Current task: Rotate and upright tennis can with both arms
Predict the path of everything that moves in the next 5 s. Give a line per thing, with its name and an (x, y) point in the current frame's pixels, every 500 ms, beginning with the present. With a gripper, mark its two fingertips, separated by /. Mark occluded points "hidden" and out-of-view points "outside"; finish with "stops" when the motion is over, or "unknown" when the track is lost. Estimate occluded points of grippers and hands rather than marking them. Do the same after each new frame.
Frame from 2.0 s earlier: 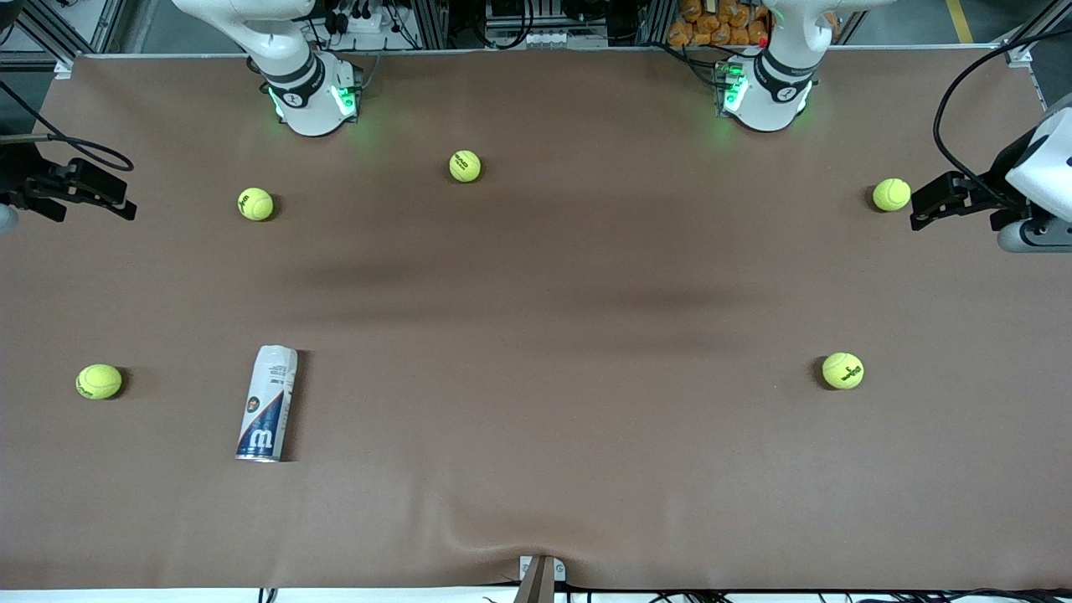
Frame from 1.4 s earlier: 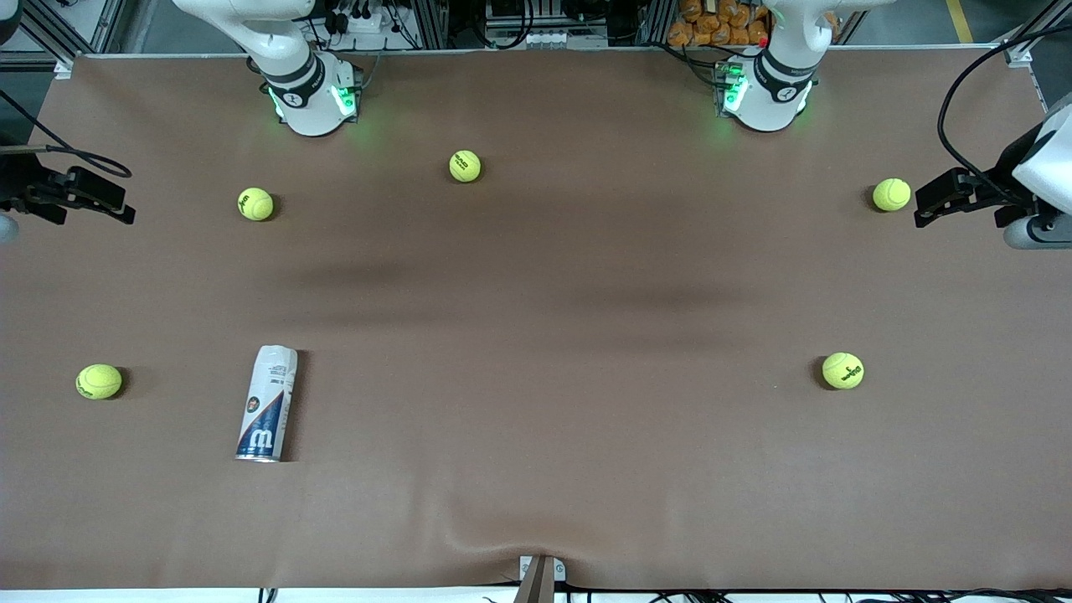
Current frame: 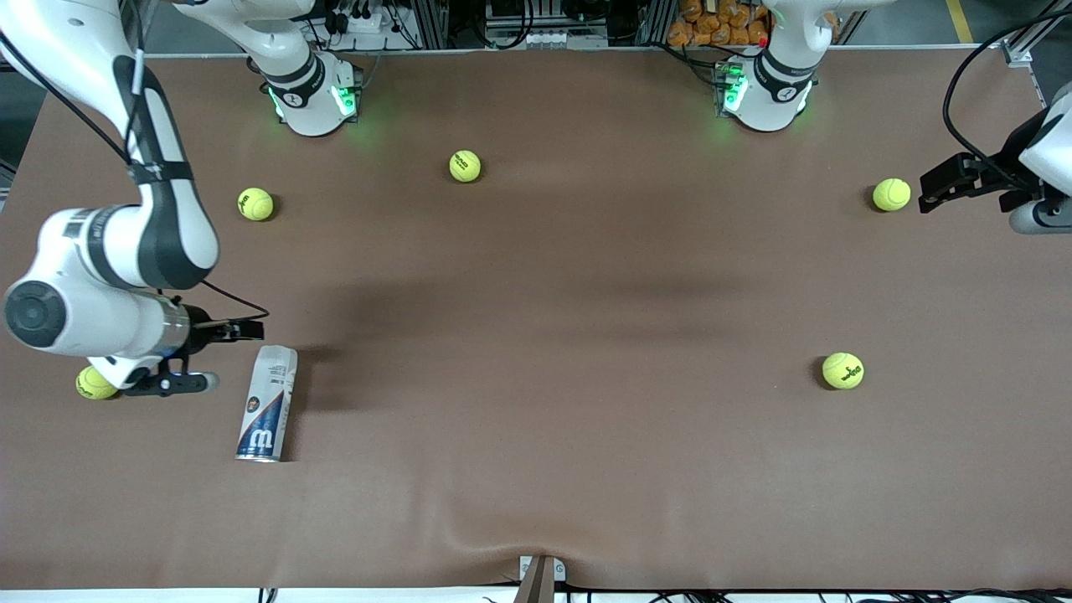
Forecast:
robot's left gripper: (923, 208)/(997, 206) (923, 199)/(997, 196) (922, 200)/(995, 198) (926, 201)/(999, 198) (926, 202)/(998, 199) (924, 206)/(996, 203) (929, 210)/(1001, 206) (928, 218)/(1000, 214) (925, 224)/(996, 221) (925, 225)/(995, 222) (918, 243)/(987, 240)
robot's right gripper: (211, 337)/(259, 334) (228, 356)/(275, 353) (238, 378)/(283, 375) (248, 384)/(292, 381) (254, 386)/(297, 384) (252, 392)/(295, 389) (250, 393)/(293, 390) (255, 393)/(291, 391) (255, 397)/(288, 395) (241, 398)/(276, 393) (239, 404)/(276, 389)

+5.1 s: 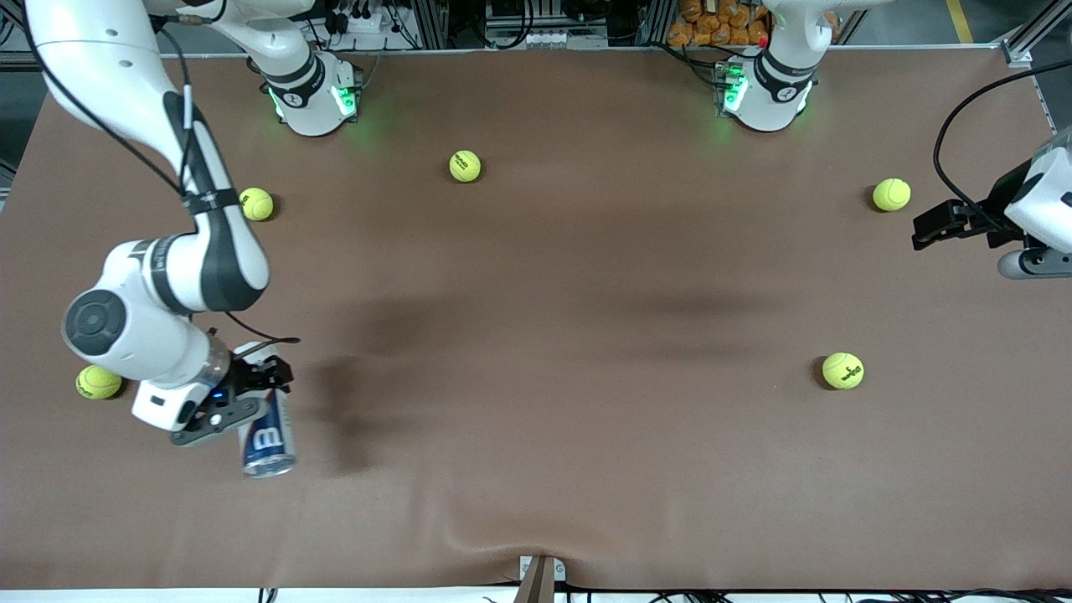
white and blue tennis can: (263, 410) (373, 401) (446, 373) (493, 356) (521, 348) (532, 348) (538, 356) (541, 359) (542, 362) stops
robot's left gripper: (917, 245)/(986, 242) (918, 259)/(987, 257) (923, 261)/(992, 258) (936, 260)/(1007, 256) (930, 251)/(999, 247) (869, 254)/(918, 253) (795, 296)/(824, 290) (729, 315)/(753, 305) (685, 330)/(703, 315) (663, 341)/(677, 322) (651, 362)/(654, 346)
robot's right gripper: (248, 405)/(286, 389) (345, 396)/(379, 370) (414, 372)/(440, 341) (475, 365)/(488, 329) (510, 370)/(512, 336) (523, 371)/(520, 339) (529, 379)/(525, 349) (530, 383)/(526, 353) stops

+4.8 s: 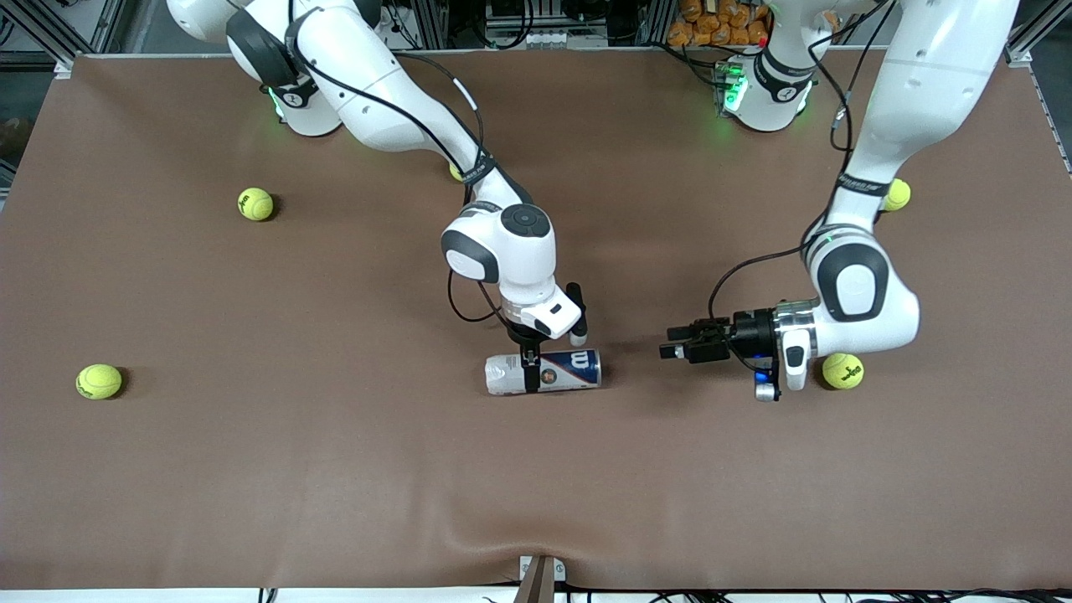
white and blue tennis can: (543, 372) (543, 364) (541, 344) (541, 333) (542, 343) stops
robot's left gripper: (660, 352)/(667, 335) (642, 380)/(643, 365) (614, 385)/(619, 372) (611, 376)/(617, 365) (604, 355)/(611, 345) (594, 352)/(600, 343) (583, 358)/(589, 349) (591, 365)/(597, 355) (598, 364)/(603, 354) (590, 356)/(596, 347) (582, 349)/(585, 346)
robot's right gripper: (531, 390)/(528, 354) (521, 386)/(527, 349) (506, 396)/(516, 357) (486, 408)/(503, 368) (437, 427)/(471, 387) (390, 437)/(431, 402) (336, 441)/(380, 413) (310, 438)/(355, 413) (286, 430)/(331, 412) (272, 423)/(319, 413) (250, 429)/(299, 420)

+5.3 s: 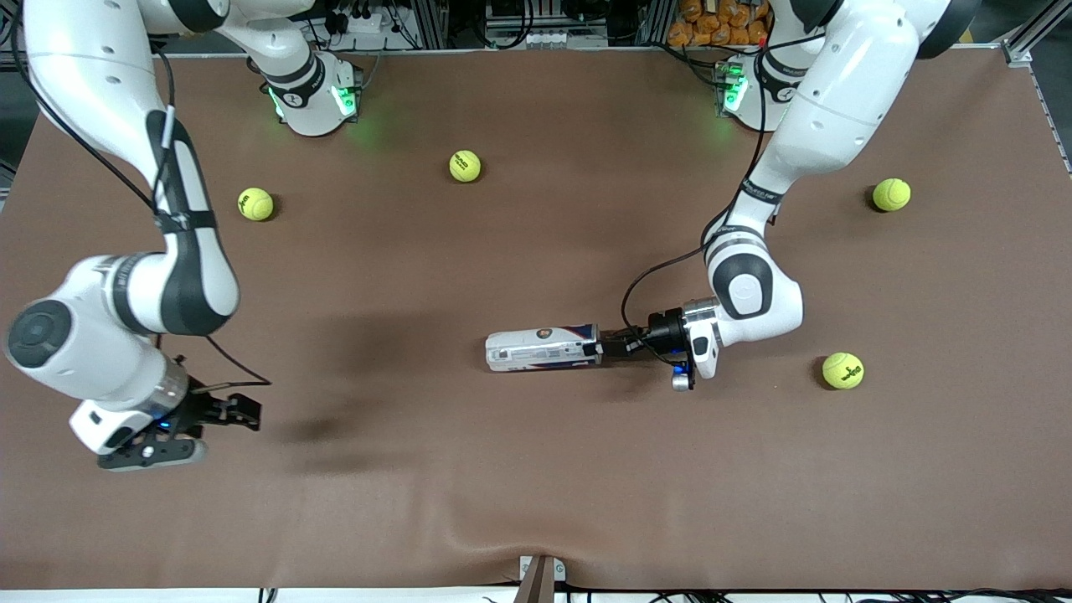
white and blue tennis can: (543, 348) (548, 329) (559, 307) (558, 292) (542, 290) (537, 296) stops
robot's left gripper: (583, 351)/(584, 350) (581, 337)/(582, 336) (570, 313)/(572, 312) (553, 283)/(556, 282) (534, 283)/(536, 282) (521, 288)/(524, 287) (504, 289)/(516, 286) (484, 283)/(533, 272) (550, 269)/(608, 248) (730, 264)/(790, 235) (877, 247)/(942, 222)
robot's right gripper: (201, 432)/(254, 425) (115, 318)/(177, 310) (43, 231)/(113, 226) (24, 223)/(95, 223) (4, 210)/(75, 212) (4, 193)/(75, 190) (2, 195)/(74, 189) outside/(68, 187) (3, 187)/(72, 188) stops

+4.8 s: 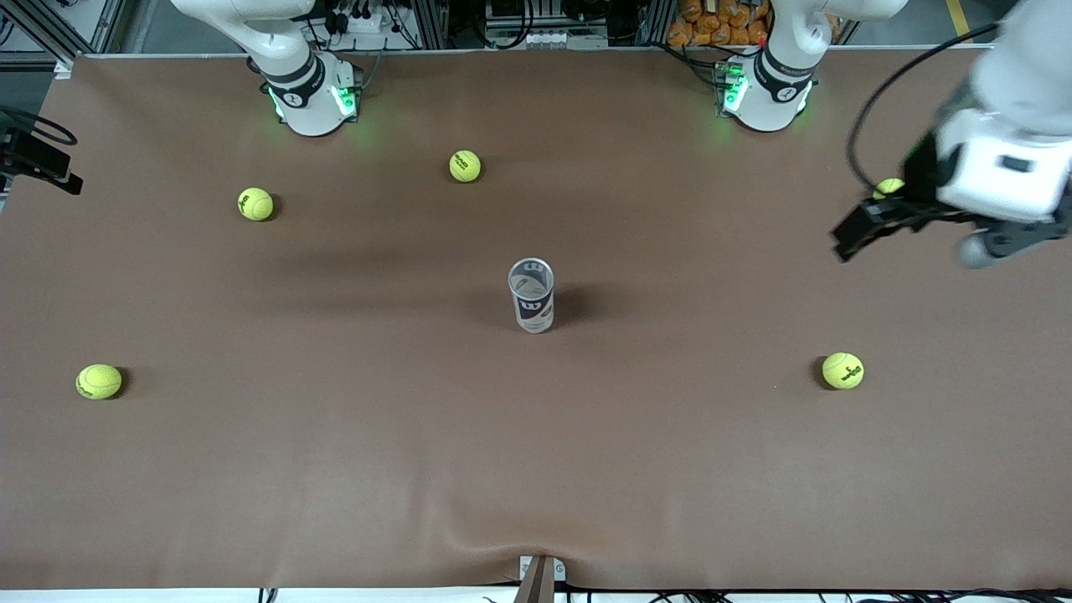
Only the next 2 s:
robot's left gripper: (841, 255)/(905, 228) (902, 225)/(970, 205) (922, 220)/(992, 205) (921, 228)/(991, 217) (931, 223)/(1003, 214)

